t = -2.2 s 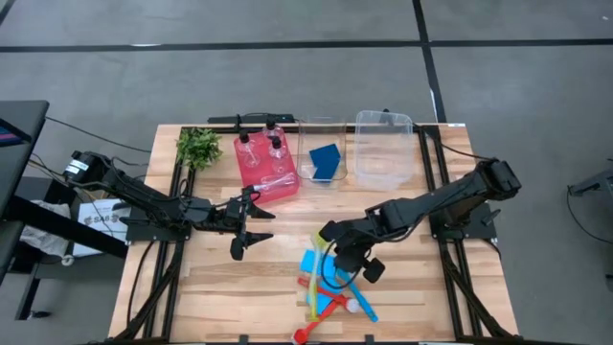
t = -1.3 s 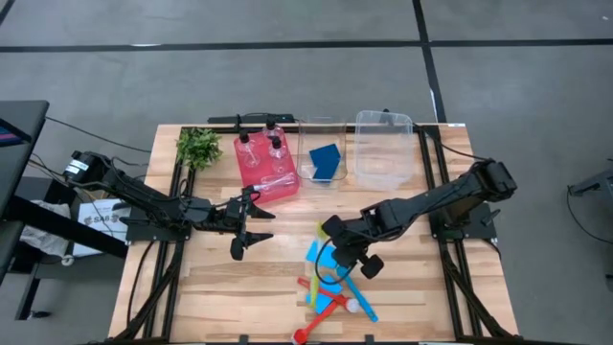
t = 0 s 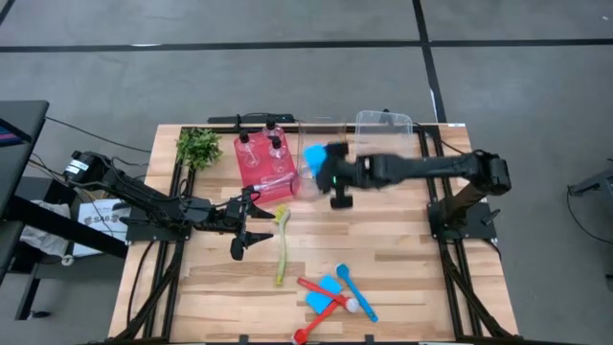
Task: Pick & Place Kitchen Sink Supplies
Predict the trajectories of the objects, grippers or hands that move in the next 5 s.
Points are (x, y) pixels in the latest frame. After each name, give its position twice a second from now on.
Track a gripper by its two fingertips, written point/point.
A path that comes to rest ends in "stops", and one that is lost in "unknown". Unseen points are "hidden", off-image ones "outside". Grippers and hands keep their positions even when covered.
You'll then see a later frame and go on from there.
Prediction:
light blue sponge: (324, 294) (324, 294) (324, 294) (324, 294) (324, 294) (324, 294) (323, 295) (319, 281) (320, 267) (320, 258) (318, 246)
red dish brush with white bristles: (330, 294) (330, 294) (330, 294) (330, 294) (330, 294) (330, 294) (330, 294) (327, 281) (327, 271) stops
right gripper: (324, 161)/(324, 169) (326, 152)/(326, 160) (326, 155)/(327, 172) (326, 210)/(333, 225) (326, 260)/(336, 273) (325, 274)/(335, 287) (325, 277)/(334, 288) (322, 269)/(328, 277) (324, 260)/(329, 267) (325, 253)/(329, 260) (324, 245)/(329, 252)

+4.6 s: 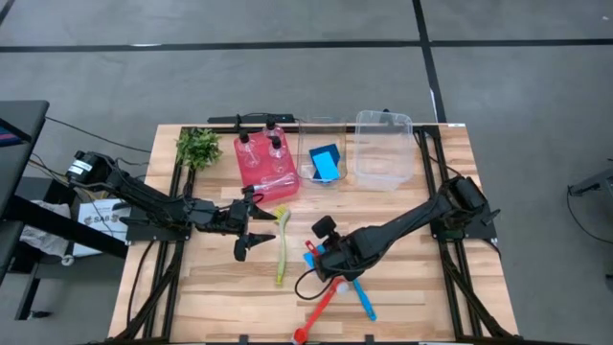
light blue sponge: (326, 167) (326, 167) (326, 167) (326, 167) hidden (313, 167) stops
light blue sponge: (320, 256) (318, 243) (320, 203) (321, 162) (321, 141) (322, 145) stops
left gripper: (278, 218)/(277, 237) (278, 218)/(277, 237) (278, 218)/(277, 237) (278, 218)/(277, 237) (278, 218)/(277, 237) (278, 218)/(277, 237) (278, 218)/(277, 237) (278, 217)/(277, 235) (276, 219)/(272, 237) (273, 232)/(265, 250) (272, 233)/(265, 253)
right gripper: (325, 252)/(329, 259) (324, 243)/(329, 250) (324, 205)/(329, 212) (325, 167)/(329, 174) (326, 147)/(326, 156) (330, 152)/(322, 165) (340, 194)/(327, 208) (353, 253)/(339, 265) (364, 276)/(349, 287) (369, 284)/(355, 295) (364, 280)/(351, 290)

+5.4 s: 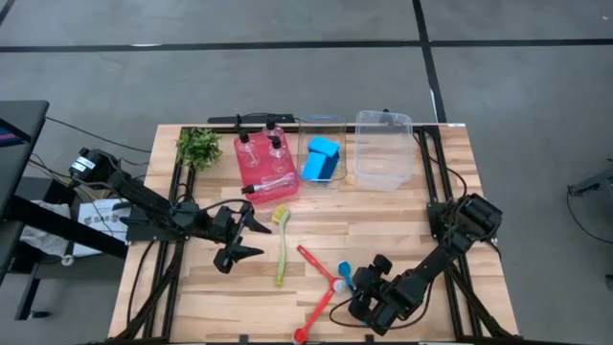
blue dish brush: (355, 291) (355, 293) (359, 289) (361, 277) (363, 240) (372, 162) (375, 141) (380, 153) (382, 160) stops
left gripper: (272, 232)/(265, 252) (273, 227)/(267, 247) (273, 226)/(267, 246) (272, 224)/(266, 244) (271, 220)/(265, 240) (273, 202)/(270, 223) (278, 195)/(277, 215) (282, 201)/(279, 221) (284, 211)/(283, 232) (298, 217)/(293, 244) (312, 234)/(306, 257)
right gripper: (360, 283)/(348, 291) (355, 283)/(348, 288) (356, 277)/(351, 281) (357, 266)/(352, 270) (357, 229)/(352, 232) (370, 152)/(366, 155) (374, 131)/(370, 134) (382, 130)/(367, 138) (376, 164)/(363, 173) (362, 213)/(356, 221) (358, 235)/(354, 243)

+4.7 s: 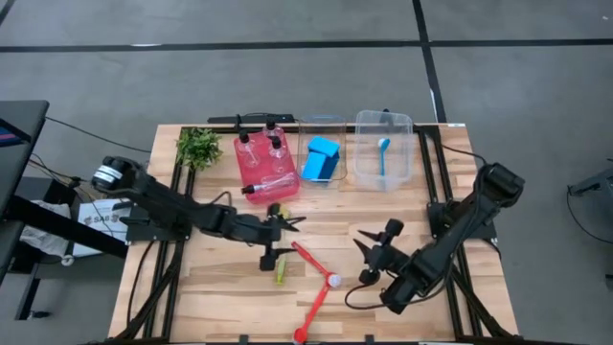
red dish brush with white bristles: (318, 265) (318, 265) (320, 260) (322, 254) (327, 239) (329, 217) (320, 213) (309, 216) (298, 220) (297, 224) (304, 229)
left gripper: (306, 218)/(298, 249) (315, 245)/(311, 263) (315, 246)/(313, 259) (316, 247)/(314, 255) (318, 237)/(317, 243) (318, 218)/(319, 225) (308, 214)/(310, 223) (295, 217)/(298, 226) (285, 221)/(288, 230) (284, 225)/(286, 235) (291, 230)/(293, 240)
right gripper: (357, 230)/(352, 239) (358, 238)/(354, 245) (358, 237)/(354, 245) (358, 236)/(354, 245) (357, 237)/(353, 246) (353, 230)/(348, 238) (339, 229)/(335, 235) (316, 256)/(315, 260) (308, 271)/(308, 274) (307, 244)/(307, 249) (304, 225)/(306, 247)

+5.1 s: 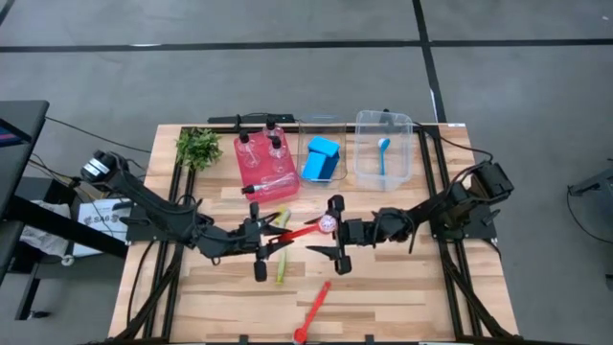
red dish brush with white bristles: (305, 230) (308, 232) (308, 234) (308, 234) (320, 205) (370, 143) (373, 145) (372, 152) (371, 158) stops
left gripper: (292, 231)/(294, 241) (298, 232)/(299, 241) (298, 232)/(299, 241) (290, 221)/(293, 241) (270, 213)/(280, 233) (269, 213)/(279, 232) (269, 213)/(279, 231) (269, 213)/(279, 231) (275, 220)/(281, 239) (277, 230)/(284, 247) (278, 240)/(288, 253)
right gripper: (304, 223)/(306, 247) (297, 224)/(298, 245) (297, 231)/(298, 239) (297, 231)/(298, 239) (309, 201)/(308, 206) (365, 143)/(361, 147) (371, 143)/(366, 148) (373, 148)/(367, 154) (380, 145)/(369, 155) (372, 161)/(362, 173) (359, 186)/(352, 198)

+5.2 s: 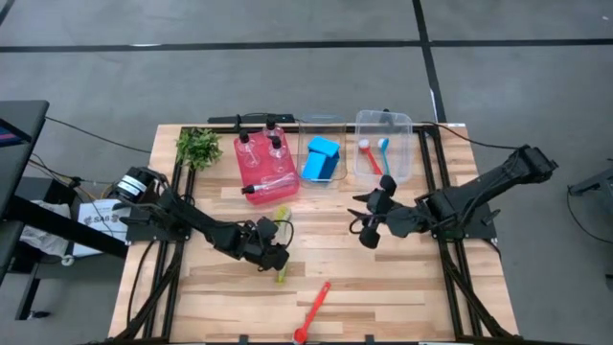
yellow-green dish brush: (284, 243) (287, 243) (291, 243) (304, 251) (305, 245) (308, 247) (310, 246) (310, 250) (310, 249) (335, 204) (365, 148)
left gripper: (279, 244)/(289, 256) (283, 245)/(291, 254) (288, 246)/(293, 251) (303, 252)/(306, 256) (306, 242)/(308, 248) (308, 246)/(310, 252) (309, 245)/(311, 251) (310, 244)/(311, 251) (310, 242)/(310, 253) (292, 224)/(295, 237) (270, 203)/(275, 217)
right gripper: (352, 197)/(347, 210) (348, 200)/(343, 212) (344, 202)/(338, 214) (342, 208)/(337, 218) (338, 230)/(336, 243) (322, 230)/(316, 247) (315, 226)/(311, 247) (319, 241)/(318, 249) (320, 241)/(319, 248) (342, 200)/(340, 206) (371, 149)/(367, 154)

